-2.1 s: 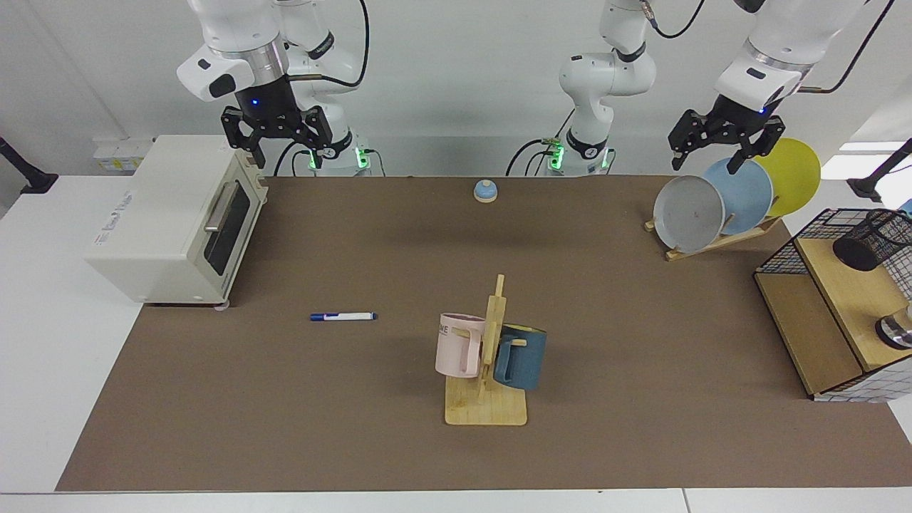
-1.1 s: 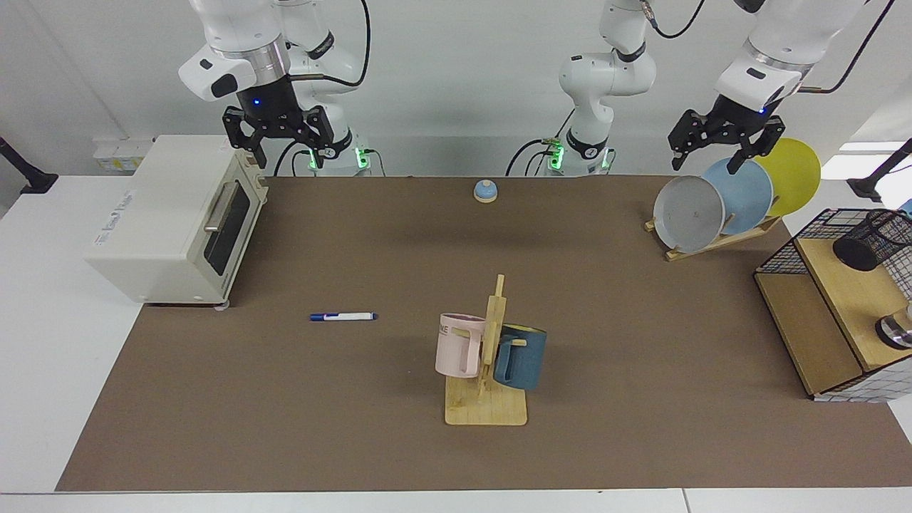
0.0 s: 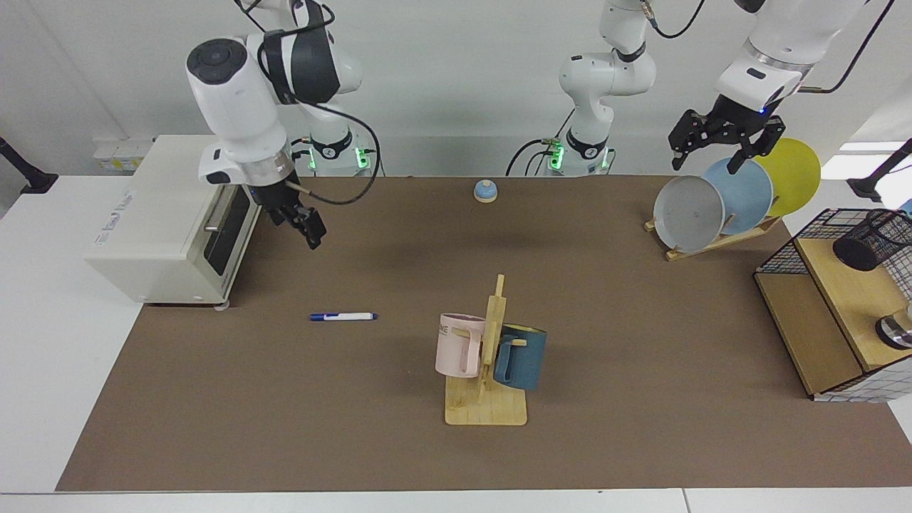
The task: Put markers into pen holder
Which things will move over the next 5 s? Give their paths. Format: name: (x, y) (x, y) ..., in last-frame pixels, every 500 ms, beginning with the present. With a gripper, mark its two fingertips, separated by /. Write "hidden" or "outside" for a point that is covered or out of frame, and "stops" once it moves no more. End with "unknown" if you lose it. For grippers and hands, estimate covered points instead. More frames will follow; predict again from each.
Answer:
white marker with blue cap: (342, 316) (342, 316) (342, 316) (342, 316) (342, 316) (342, 316) (342, 317) (340, 304) (348, 242) (417, 166) (442, 161)
robot's left gripper: (677, 167)/(728, 170) (677, 167)/(728, 170) (677, 167)/(728, 170) (677, 167)/(728, 170) (677, 167)/(728, 170) (677, 167)/(728, 170) (677, 167)/(728, 170) (678, 167)/(729, 170) (672, 162)/(722, 165) (659, 161)/(711, 175) (615, 154)/(651, 185)
robot's right gripper: (281, 222)/(315, 243) (309, 270)/(317, 303) (328, 283)/(329, 318) (342, 295)/(344, 328) (330, 300)/(333, 332) (332, 304)/(335, 334) (334, 319)/(335, 325) (333, 300)/(334, 306) (325, 217)/(326, 223) (411, 168)/(413, 173) (455, 167)/(456, 172)

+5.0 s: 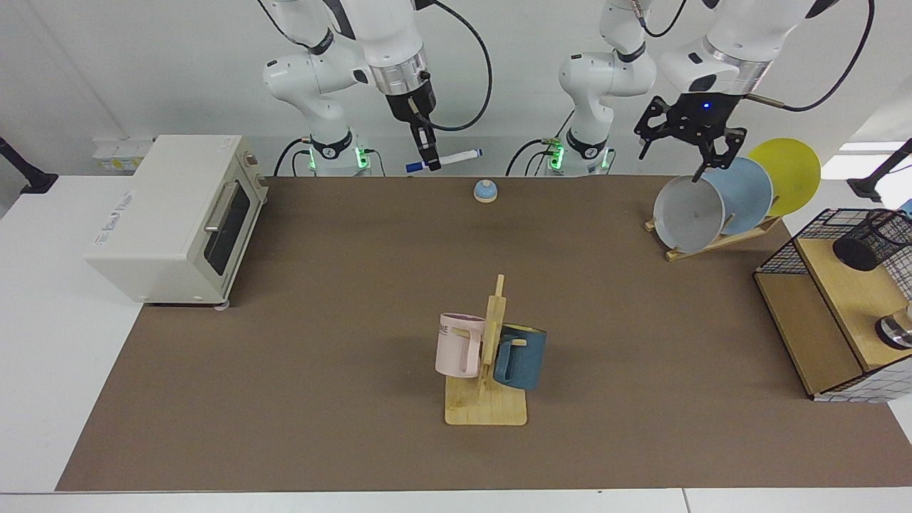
white marker with blue cap: (443, 161) (484, 177) (483, 180) (480, 181) (480, 181) (480, 181) (481, 182) (491, 188) (518, 197) (575, 211) (642, 220)
robot's left gripper: (615, 154)/(650, 185) (553, 156)/(570, 185) (518, 167)/(530, 194) (496, 173)/(505, 198) (488, 174)/(495, 195) (489, 179)/(493, 192) (490, 182)/(492, 189) (494, 184)/(497, 191) (532, 196)/(536, 202) (583, 205)/(588, 211) (650, 211)/(657, 217)
robot's right gripper: (456, 168)/(457, 173) (476, 181)/(478, 186) (474, 183)/(476, 188) (471, 185)/(473, 190) (472, 185)/(474, 189) (472, 185)/(474, 190) (472, 185)/(474, 190) (460, 173)/(472, 197) (408, 177)/(436, 199) (354, 190)/(394, 202) (286, 208)/(332, 210)

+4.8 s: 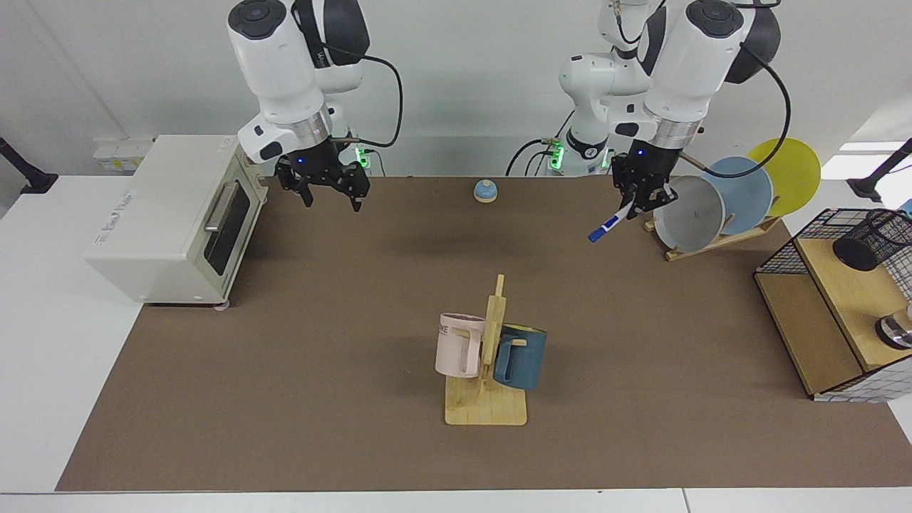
white marker with blue cap: (614, 219) (681, 221) (751, 203) (843, 179) hidden hidden hidden hidden hidden hidden (898, 228)
robot's left gripper: (625, 211)/(631, 216) (691, 208)/(698, 213) (763, 185)/(772, 189) (866, 154)/(875, 159) outside outside outside outside outside outside outside
robot's right gripper: (311, 204)/(355, 208) (272, 195)/(321, 196) (267, 188)/(318, 189) stops

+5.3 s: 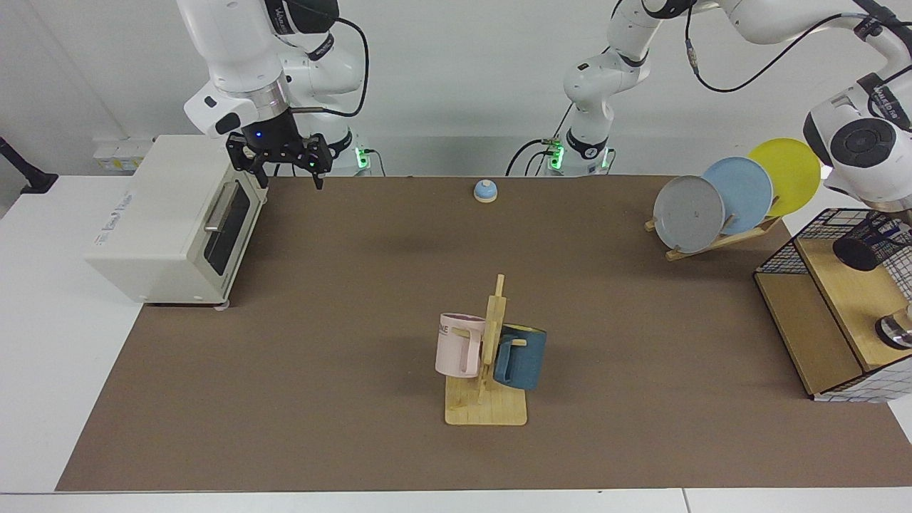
robot's left gripper: outside (907, 222)/(910, 230) (902, 222)/(906, 229) (899, 219)/(905, 231) (899, 215)/(908, 232) outside outside (901, 173)/outside (821, 169)/(867, 191) (736, 176)/(791, 192) (671, 184)/(724, 194)

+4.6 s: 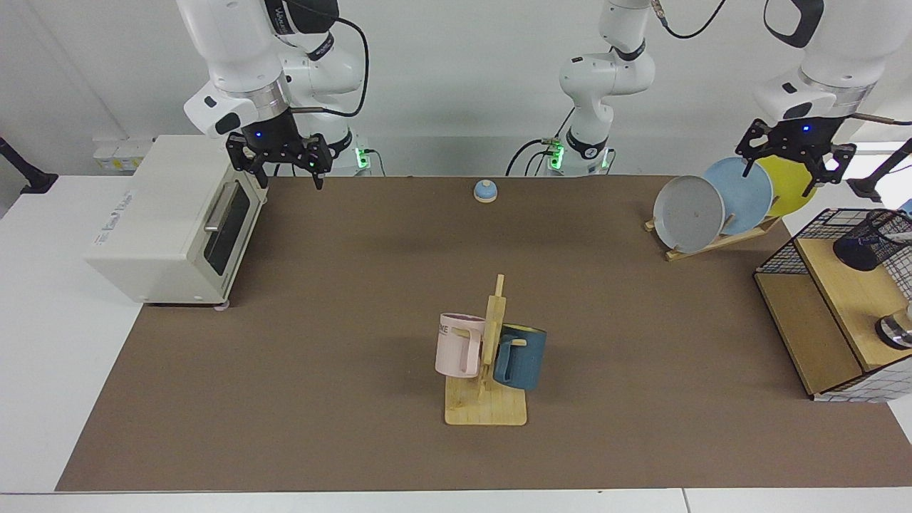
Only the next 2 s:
robot's left gripper: (719, 179)/(774, 193) (665, 184)/(717, 194) (667, 182)/(718, 191) (677, 178)/(728, 185) (679, 178)/(729, 185)

